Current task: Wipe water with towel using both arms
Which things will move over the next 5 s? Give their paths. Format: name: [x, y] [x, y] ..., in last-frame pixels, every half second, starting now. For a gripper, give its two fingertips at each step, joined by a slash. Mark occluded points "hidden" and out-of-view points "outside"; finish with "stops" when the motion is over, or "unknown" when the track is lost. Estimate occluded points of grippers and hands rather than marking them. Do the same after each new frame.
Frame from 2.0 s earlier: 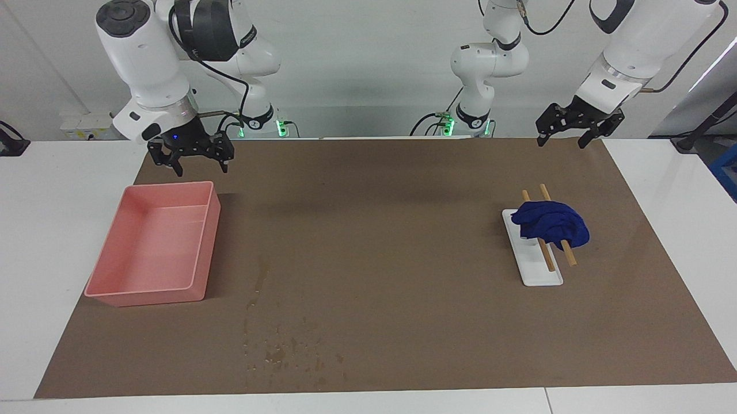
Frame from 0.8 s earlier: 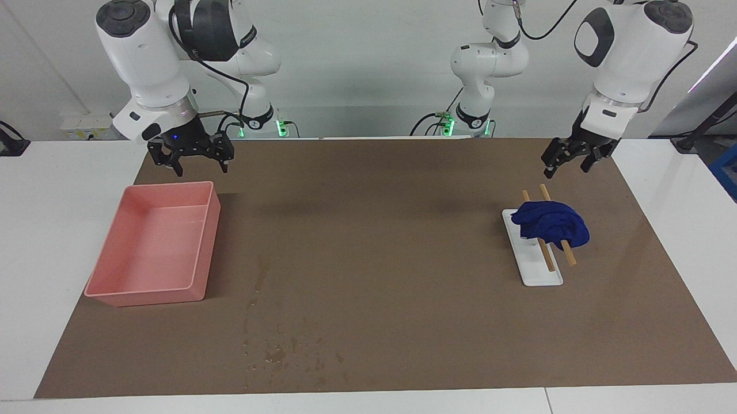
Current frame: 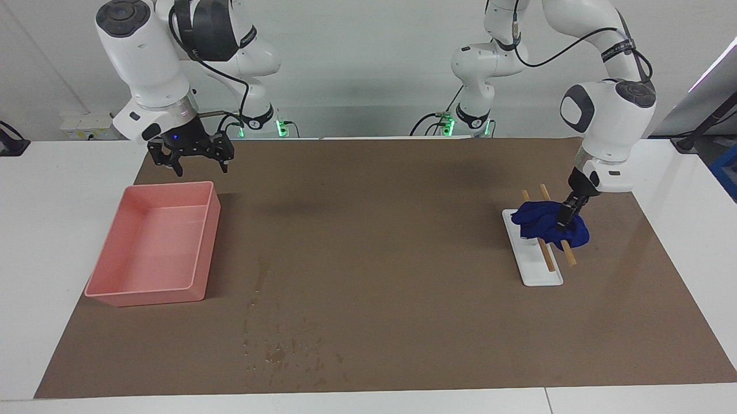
dark blue towel: [550, 223] [550, 224] [544, 220] [480, 213] [416, 206] [393, 204] [373, 197] [367, 190] stops
robot's left gripper: [562, 228]/[576, 213] [568, 225]/[573, 220] [559, 215]/[563, 212] [496, 204]/[497, 199] [427, 200]/[426, 195] [401, 198]/[400, 193] [379, 189]/[377, 185] [363, 183]/[362, 179] stops
robot's right gripper: [182, 173]/[224, 170] [182, 173]/[224, 170] [178, 172]/[219, 170] [181, 169]/[222, 166] [192, 169]/[232, 164] [255, 169]/[282, 173] [317, 174]/[323, 191] [353, 194]/[351, 216] [362, 194]/[361, 216] [368, 200]/[369, 211] [368, 206]/[368, 207]

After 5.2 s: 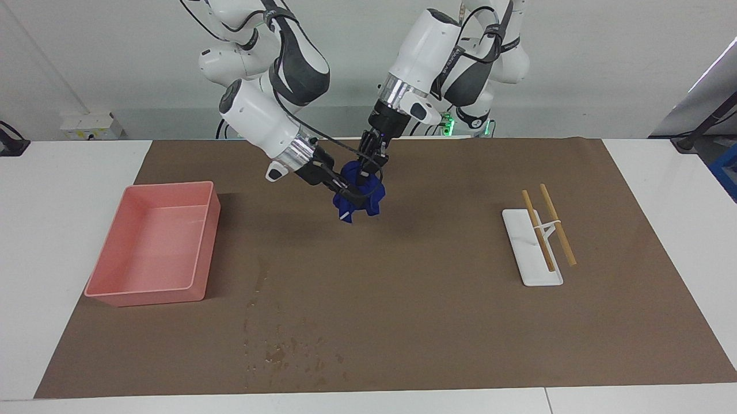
dark blue towel: [359, 191] [332, 207] [291, 234] [276, 246] [266, 263] [266, 270] [265, 286] [267, 290] [268, 265] [268, 256] [270, 252]
robot's left gripper: [358, 183]/[357, 179] [364, 187]/[362, 170] [420, 208]/[430, 191] [476, 200]/[504, 188] [518, 167]/[557, 165] [518, 161]/[557, 161] [527, 158]/[565, 158] stops
robot's right gripper: [364, 206]/[364, 206] [332, 206]/[332, 206] [287, 222]/[287, 222] [260, 248]/[260, 248] [253, 268]/[253, 268] [259, 282]/[259, 282] [265, 307]/[265, 307] [268, 307]/[268, 307] [271, 283]/[271, 283] [274, 269]/[274, 269] [282, 258]/[282, 258]

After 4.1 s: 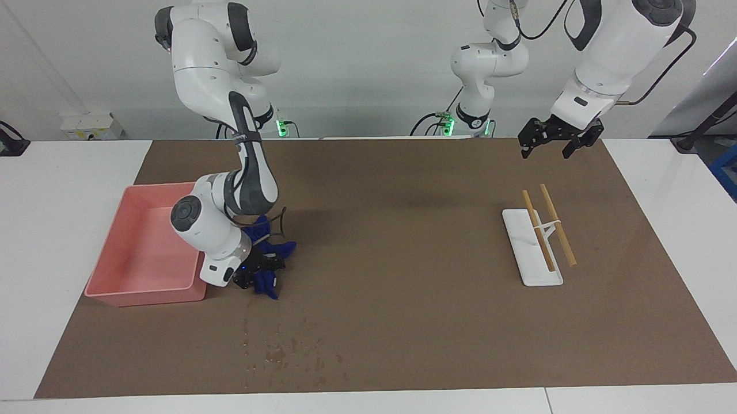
dark blue towel: [267, 260] [269, 255] [271, 250] [273, 245] [275, 241] [276, 241] [276, 241] [276, 241] [271, 240] [263, 241] [262, 243]
robot's right gripper: [271, 278]/[271, 278] [276, 265]/[276, 265] [282, 258]/[282, 258] [282, 258]/[282, 258] [282, 258]/[282, 258] [280, 260]/[280, 260] [280, 260]/[280, 260] [280, 260]/[280, 260] [278, 259]/[278, 259] [254, 234]/[254, 234] [255, 237]/[255, 237]

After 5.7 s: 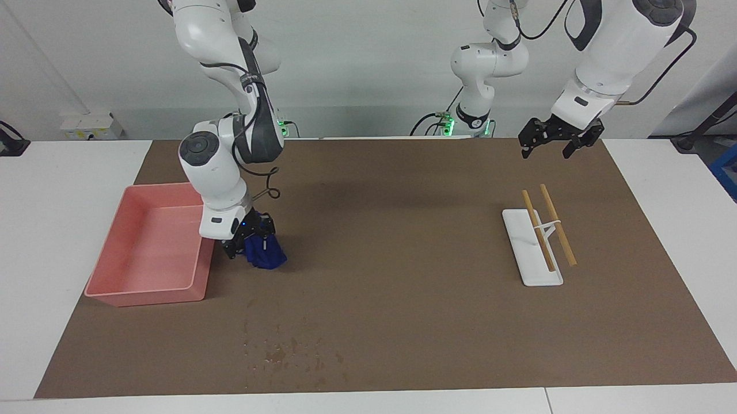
dark blue towel: [264, 251] [263, 254] [257, 276] [251, 294] [247, 299] [253, 269] [248, 249] [216, 221] [146, 189] [147, 201] [163, 212]
robot's right gripper: [256, 248]/[256, 248] [258, 271]/[258, 271] [239, 304]/[239, 304] [242, 315]/[242, 315] [254, 307]/[254, 307] [259, 275]/[259, 275] [254, 246]/[254, 246] [218, 191]/[218, 191] [145, 143]/[145, 143] [136, 186]/[136, 186] [138, 191]/[155, 183]

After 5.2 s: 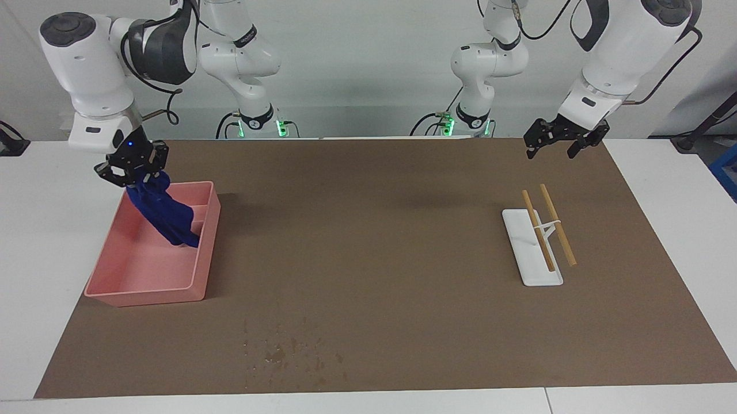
dark blue towel: [162, 210] [182, 237] stops
robot's right gripper: [131, 190]/[158, 177] [118, 167]/[162, 150] [140, 126]/[185, 116] [189, 140]/[231, 132] [199, 148]/[240, 142] [196, 152]/[238, 147] [195, 153]/[237, 148] [189, 154]/[231, 149] [192, 154]/[234, 149] [189, 156]/[231, 151] [165, 159]/[209, 157]

